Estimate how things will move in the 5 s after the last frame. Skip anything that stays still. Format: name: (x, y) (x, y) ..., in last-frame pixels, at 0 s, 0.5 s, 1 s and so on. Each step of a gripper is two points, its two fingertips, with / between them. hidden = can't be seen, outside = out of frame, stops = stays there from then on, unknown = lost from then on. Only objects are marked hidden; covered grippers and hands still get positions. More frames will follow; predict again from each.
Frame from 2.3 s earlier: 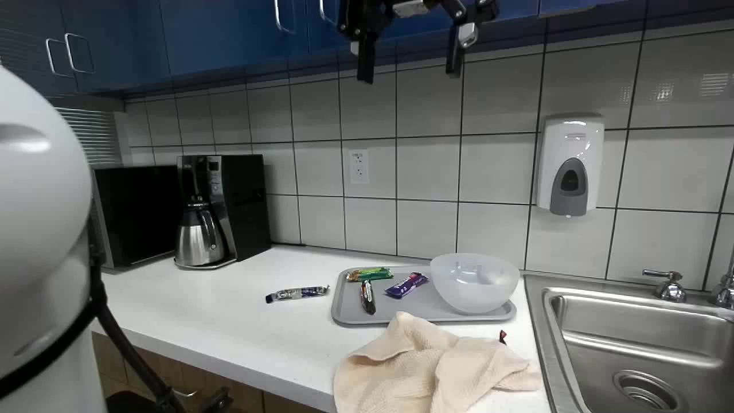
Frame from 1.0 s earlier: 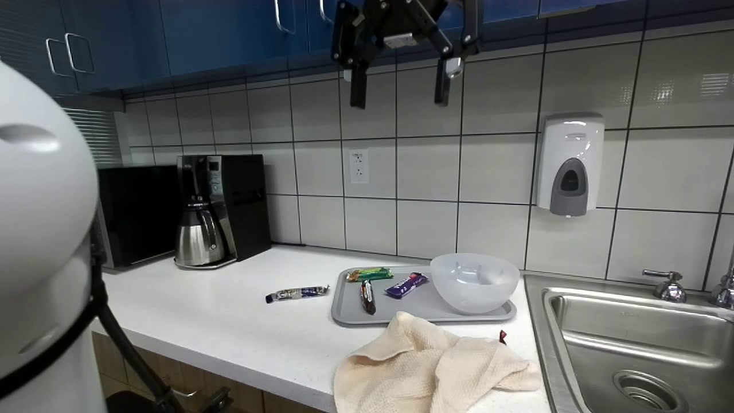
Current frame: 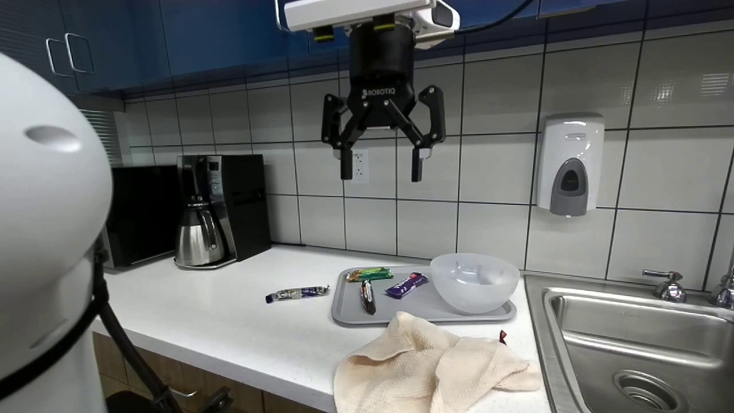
gripper: (417, 182)/(351, 181) (412, 212)/(351, 211) (411, 231)/(353, 231) (412, 231)/(353, 230) (412, 244)/(355, 243) (405, 264)/(353, 263) (396, 269)/(350, 269) (391, 275)/(349, 276) (391, 281)/(352, 284) (389, 286)/(353, 290) (389, 291)/(354, 295)

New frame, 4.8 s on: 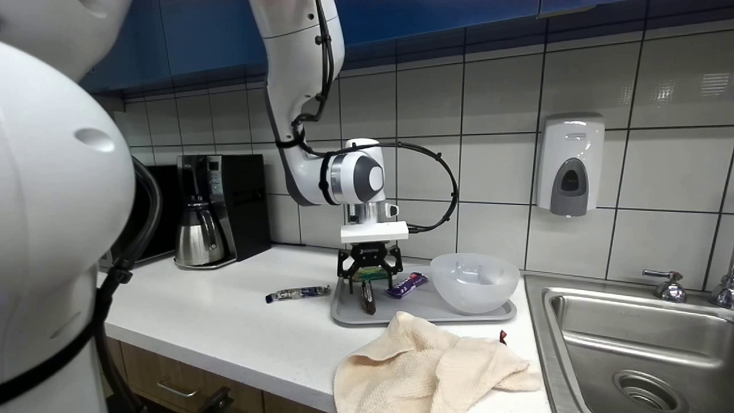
dark brown snack bar: (368, 296) (368, 296) (369, 296) (369, 296) (370, 292) (365, 280) (349, 270) (328, 264) (310, 261) (302, 264) (299, 269)
gripper: (389, 289)/(353, 293) (387, 291)/(352, 296) (381, 298)/(357, 300) (375, 301)/(367, 302) (377, 299)/(369, 299) (373, 285)/(366, 286) (355, 276)/(348, 277) (334, 270)/(327, 271) (316, 265)/(309, 266) (302, 266)/(296, 267) (302, 274)/(295, 275)

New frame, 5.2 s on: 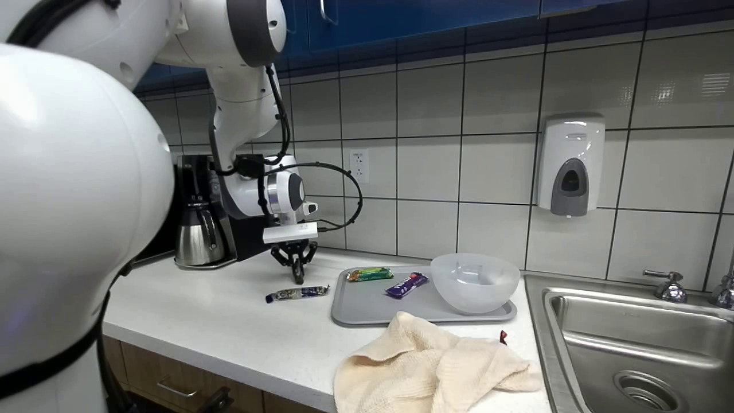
gripper: (302, 274)/(296, 275) (309, 268)/(290, 271) (321, 251)/(292, 256) (343, 249)/(314, 253) (363, 250)/(333, 254) (382, 253)/(351, 257) (400, 260)/(368, 262) (408, 264)/(375, 265) (411, 270)/(378, 269) (412, 276)/(380, 275) (416, 281)/(386, 279)

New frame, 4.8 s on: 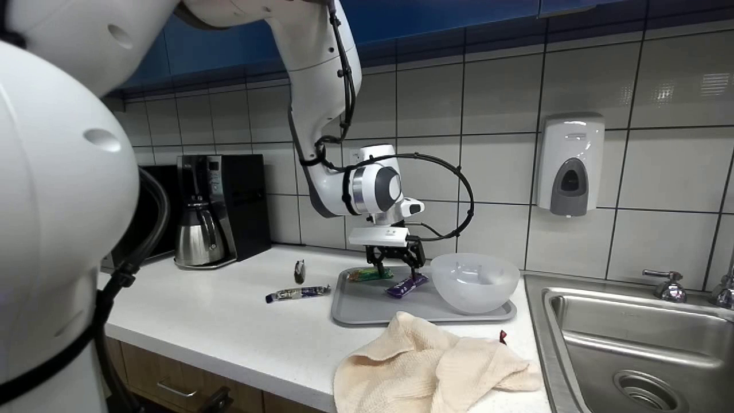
purple snack bar: (406, 285) (406, 285) (406, 285) (406, 283) (406, 280) (398, 269) (384, 263) (368, 260) (354, 258) (341, 255) (329, 251)
gripper: (414, 279)/(383, 278) (418, 282)/(388, 280) (414, 286)/(400, 285) (412, 284)/(406, 283) (411, 279)/(405, 279) (403, 270)/(397, 270) (390, 262)/(384, 262) (375, 259)/(369, 259) (359, 257)/(353, 257) (349, 255)/(343, 255) (334, 251)/(329, 251)

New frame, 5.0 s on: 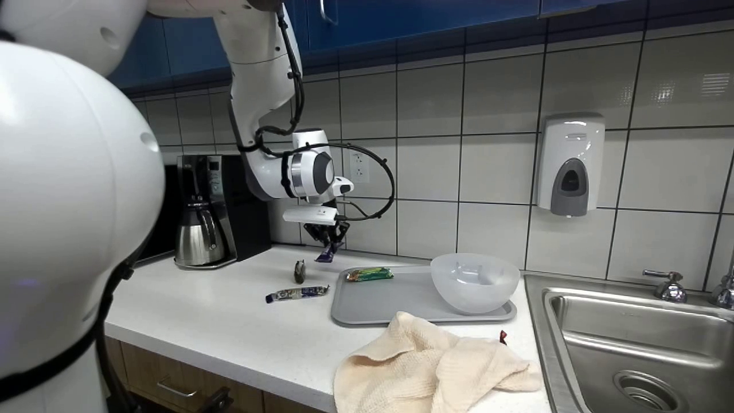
purple snack bar: (329, 251) (324, 255) (324, 262) (327, 268) stops
gripper: (334, 251)/(329, 251) (327, 256)/(322, 256) (327, 261)/(321, 261) (331, 272)/(326, 271) (341, 272)/(326, 271) (347, 261)/(320, 259) (349, 252)/(323, 250) (359, 248)/(332, 245) (366, 246)/(339, 243) stops

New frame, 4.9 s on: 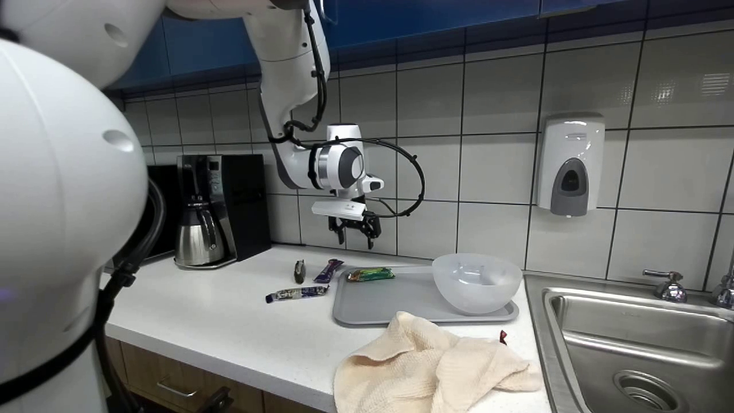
gripper: (370, 247)/(343, 244) (380, 243)/(354, 241) (373, 240)/(350, 237) (371, 250)/(351, 246) (373, 258)/(354, 253) (377, 262)/(359, 257) (379, 266)/(361, 261) (382, 267)/(364, 263) (382, 269)/(364, 264) (382, 273)/(364, 268) (381, 276)/(370, 273)

